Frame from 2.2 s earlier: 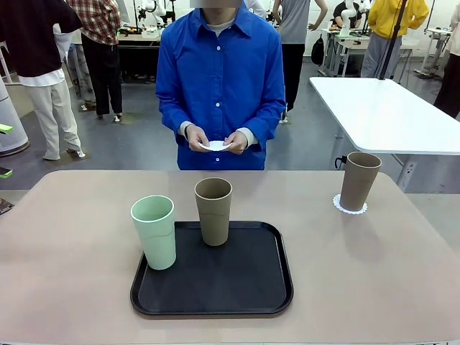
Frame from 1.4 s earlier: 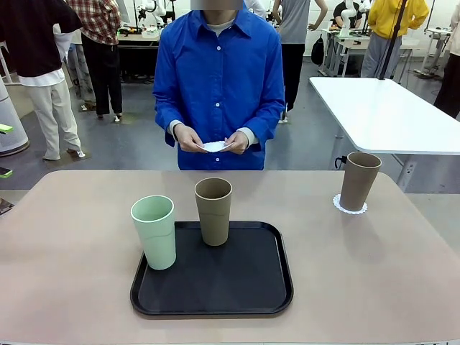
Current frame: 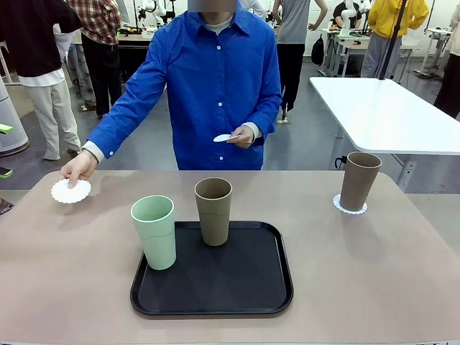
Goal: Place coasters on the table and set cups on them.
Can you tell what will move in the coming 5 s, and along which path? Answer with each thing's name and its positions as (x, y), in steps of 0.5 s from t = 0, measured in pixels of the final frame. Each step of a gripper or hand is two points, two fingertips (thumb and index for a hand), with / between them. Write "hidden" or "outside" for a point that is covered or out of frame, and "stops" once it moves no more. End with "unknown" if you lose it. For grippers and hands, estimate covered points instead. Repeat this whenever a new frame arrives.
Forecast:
white scalloped coaster: (70, 190) (72, 198) (73, 204) stops
white scalloped coaster: (226, 137) (225, 138) (221, 140) (208, 142) (205, 144) (206, 143) (212, 143) (217, 143) stops
human hand on the left: (71, 186)/(63, 180) (72, 190)/(57, 183) (98, 184)/(83, 176) (203, 147)/(205, 140) (200, 144)/(200, 151) (201, 144)/(201, 150) (208, 144)/(207, 150) (213, 144)/(212, 150) stops
human hand on the right: (231, 136)/(226, 142) (230, 137)/(225, 142) (226, 139)/(222, 144) (213, 141)/(210, 146) (209, 141)/(210, 147) (210, 141)/(211, 147) (216, 142)/(218, 147) (221, 142)/(224, 147) (224, 142)/(227, 147) stops
robot's left gripper: (9, 134)/(10, 173) (9, 134)/(10, 173) (9, 134)/(10, 173) (9, 134)/(10, 173) (9, 134)/(10, 173) (9, 134)/(10, 173) (11, 135)/(9, 168) (77, 153)/(60, 152) (94, 200)/(82, 183) (93, 199)/(81, 182) (99, 197)/(102, 176)

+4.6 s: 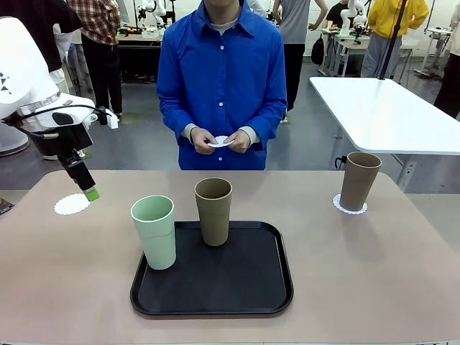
robot's left gripper: (94, 199)/(83, 182) (97, 196)/(104, 175) (90, 205)/(108, 189) (98, 218)/(116, 203) (94, 221)/(117, 204) (92, 228)/(116, 207) (106, 230)/(127, 208) (116, 238)/(138, 217) (130, 237)/(150, 216) (141, 240)/(161, 219) (147, 241)/(167, 221)

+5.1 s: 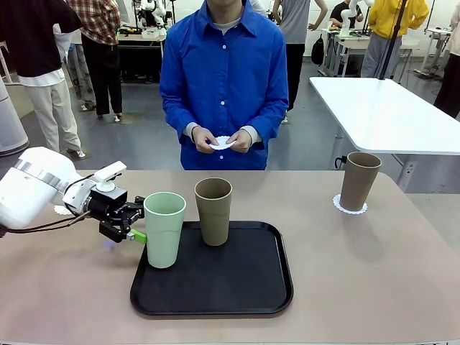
light green cup: (164, 229) (164, 229) (163, 230) (157, 232) (157, 234) (157, 234) (155, 236) (157, 236) (151, 212) (141, 176) (127, 160)
robot's left gripper: (147, 240)/(167, 221) (147, 240)/(167, 221) (145, 242)/(166, 223) (141, 249)/(164, 230) (146, 250)/(170, 231) (147, 254)/(172, 235) (145, 258)/(173, 238) (160, 252)/(167, 248) (148, 237)/(169, 219) (134, 187)/(149, 171) (132, 184)/(147, 169)

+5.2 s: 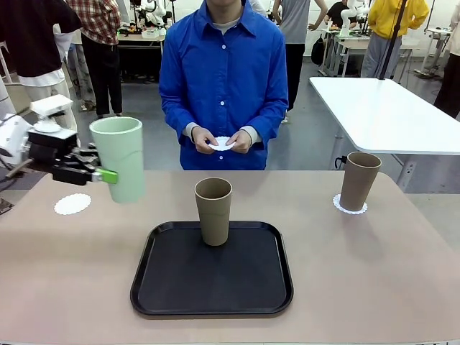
light green cup: (120, 159) (40, 127) (25, 120) (25, 123) (34, 138) (43, 155) (52, 172) (52, 172) (54, 172) (57, 172) (60, 178)
robot's left gripper: (116, 179)/(130, 163) (47, 145)/(54, 132) (26, 132)/(28, 121) (27, 134)/(30, 123) (44, 157)/(50, 142) (49, 179)/(58, 166) (53, 187)/(63, 173) (53, 187)/(63, 174) (55, 186)/(64, 172) (59, 187)/(67, 174) (61, 191)/(70, 178)

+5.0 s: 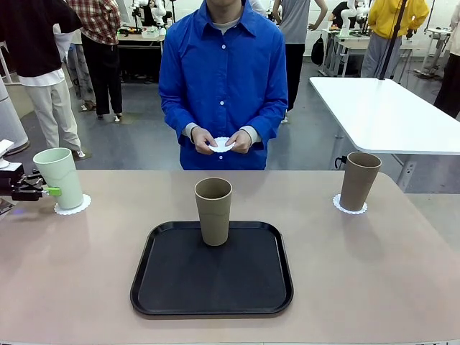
robot's left gripper: (61, 191)/(70, 178) (60, 195)/(71, 180) (58, 197)/(70, 182) (53, 200)/(67, 183) (52, 201)/(66, 184) (49, 199)/(63, 182) (38, 197)/(52, 180) (10, 176)/(12, 164) (20, 166)/(17, 157) (18, 172)/(7, 158) (18, 184)/(4, 169)

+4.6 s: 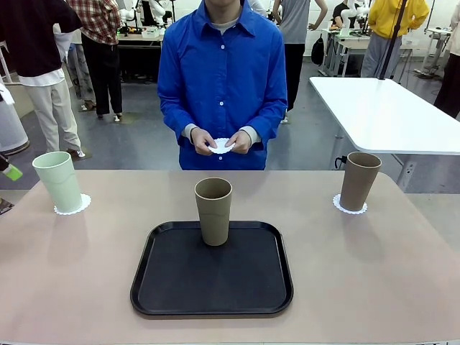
white scalloped coaster: (221, 144) (221, 144) (221, 144) (221, 144) (221, 144) (221, 144) (221, 144) (221, 144) (221, 139) (221, 134) hidden
human hand on the left: (216, 147)/(213, 152) (216, 146)/(213, 151) (216, 146)/(213, 151) (216, 145)/(213, 151) (216, 146)/(213, 151) (216, 147)/(213, 152) (216, 146)/(213, 151) (217, 144)/(214, 150) (218, 137)/(218, 144) (218, 131)/(222, 139) (224, 127)/(229, 137)
human hand on the right: (226, 145)/(230, 149) (226, 144)/(230, 149) (226, 144)/(229, 149) (226, 144)/(229, 149) (226, 145)/(229, 149) (226, 145)/(229, 149) (226, 145)/(230, 149) (227, 143)/(230, 148) (230, 138)/(230, 143) (233, 134)/(230, 139) (230, 161)/(231, 168)
robot's left gripper: (17, 177)/(5, 162) (18, 184)/(4, 169) (19, 184)/(5, 169) (19, 197)/outside (1, 218)/outside outside outside outside outside stops

